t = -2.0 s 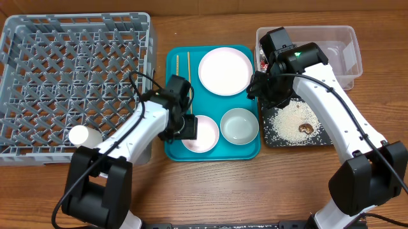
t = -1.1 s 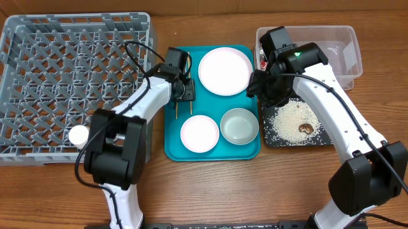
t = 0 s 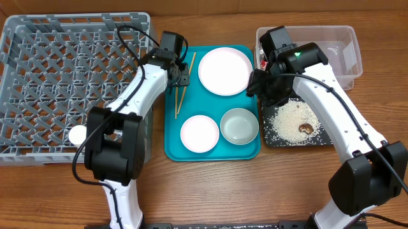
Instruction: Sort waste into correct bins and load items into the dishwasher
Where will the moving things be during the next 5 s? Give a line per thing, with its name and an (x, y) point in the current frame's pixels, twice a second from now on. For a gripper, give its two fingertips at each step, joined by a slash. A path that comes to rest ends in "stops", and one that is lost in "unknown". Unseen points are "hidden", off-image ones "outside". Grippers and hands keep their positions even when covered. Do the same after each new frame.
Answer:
wooden chopstick: (177, 87) (177, 87) (175, 92) (164, 67) (131, 70) (135, 82) (136, 87) stops
wooden chopstick: (186, 83) (189, 83) (189, 83) (189, 83) (189, 83) (189, 83) (189, 83) (189, 83) (189, 83) (187, 84) (174, 83)
robot's left gripper: (170, 79)/(182, 78) (176, 86)/(178, 86) (174, 88)/(175, 88) (160, 61)/(160, 61) (129, 66)/(131, 66) (133, 80)/(137, 80) (136, 75)/(142, 75) (182, 68)/(197, 70) (185, 83)/(195, 84) (187, 89)/(187, 89) (176, 84)/(176, 84)

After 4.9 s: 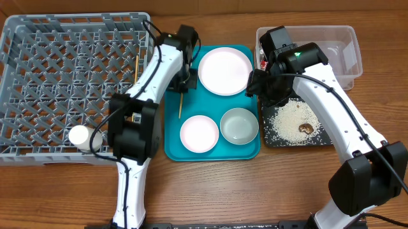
wooden chopstick: (183, 87) (138, 67) (133, 81) (134, 83) stops
robot's left gripper: (181, 90)/(181, 90) (136, 67)/(136, 67) (132, 83)/(133, 83) (135, 85)/(137, 85) (136, 70)/(156, 69) (170, 119)/(189, 119) (174, 135)/(183, 135) (178, 134)/(178, 134) (99, 89)/(99, 89) (27, 97)/(28, 96) (37, 88)/(37, 88)
robot's right gripper: (248, 94)/(266, 100) (248, 94)/(266, 100) (248, 94)/(266, 100) (248, 94)/(266, 100) (246, 96)/(270, 103) (244, 96)/(273, 104) stops

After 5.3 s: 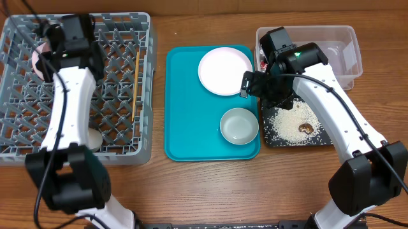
small pink bowl: (47, 62) (60, 63) (73, 64) (72, 65) (76, 66) (87, 72) (98, 77) stops
robot's left gripper: (39, 67)/(39, 67) (56, 63)/(56, 63) (62, 62)/(62, 62) (62, 63)/(62, 63) (70, 62)/(70, 62) (83, 61)/(94, 65) (95, 64)/(111, 70) (136, 64)/(157, 66) (204, 105)/(220, 104) (215, 117)/(225, 117) (219, 120)/(227, 120)
robot's right gripper: (243, 95)/(273, 103) (242, 93)/(272, 101) (242, 93)/(272, 100) (242, 93)/(272, 100) (242, 93)/(272, 101) (242, 93)/(272, 101) (243, 95)/(272, 102) (243, 96)/(273, 104) (251, 96)/(281, 106) (285, 91)/(314, 107) (285, 90)/(313, 105)

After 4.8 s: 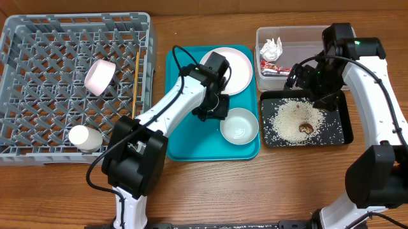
pale grey bowl: (239, 126) (238, 126) (194, 94) (130, 72) (71, 70) (25, 69) (36, 71) (36, 73) (35, 75) (38, 76) (44, 76)
robot's left gripper: (214, 116)/(223, 117) (219, 126)/(221, 126) (192, 96)/(192, 96) (53, 70)/(53, 70) (2, 73)/(2, 73) (18, 74)/(18, 74) (27, 70)/(27, 70) (26, 66)/(26, 66) (24, 74)/(24, 74) (26, 73)/(26, 73) (34, 74)/(35, 75)

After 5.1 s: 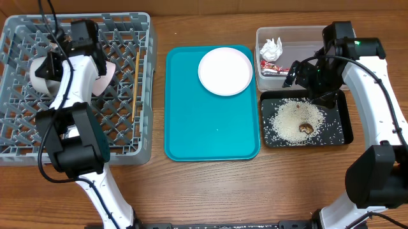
small pink bowl: (99, 78) hidden hidden hidden (105, 84) stops
pale grey bowl: (45, 76) (61, 78) (66, 78) (66, 78) (66, 78) (67, 78) (69, 81) (71, 84) (70, 85) hidden (69, 83)
robot's left gripper: (35, 74)/(40, 75) (56, 66)/(73, 70) (75, 50)/(102, 51) (65, 80)/(74, 76) (50, 76)/(58, 71) (46, 72)/(46, 72) (61, 74)/(61, 74) (77, 85)/(78, 84) (78, 61)/(87, 56) (162, 72)/(186, 71) (187, 78)/(202, 74)

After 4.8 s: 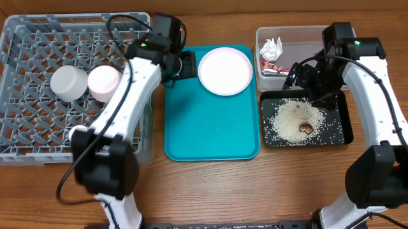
pale pink plate: (225, 71) (225, 71) (211, 78) (186, 76) (122, 58) (100, 71) (120, 84) (125, 88) (127, 81) (128, 76) (128, 76)
robot's left gripper: (177, 73)/(196, 69) (196, 84)/(207, 82) (197, 92)/(197, 92) (153, 68)/(153, 68) (82, 72)/(82, 72) (83, 72)/(83, 72) (98, 73)/(98, 73) (97, 74)/(116, 77) (89, 75)/(128, 73) (74, 111)/(122, 101) (81, 120)/(127, 108)
robot's right gripper: (284, 89)/(312, 104) (284, 88)/(312, 103) (284, 88)/(312, 103) (284, 88)/(312, 103) (284, 88)/(312, 103) (284, 88)/(312, 104) (284, 89)/(312, 104) (284, 89)/(312, 104) (285, 88)/(310, 102) (276, 83)/(309, 86) (272, 97)/(309, 94)

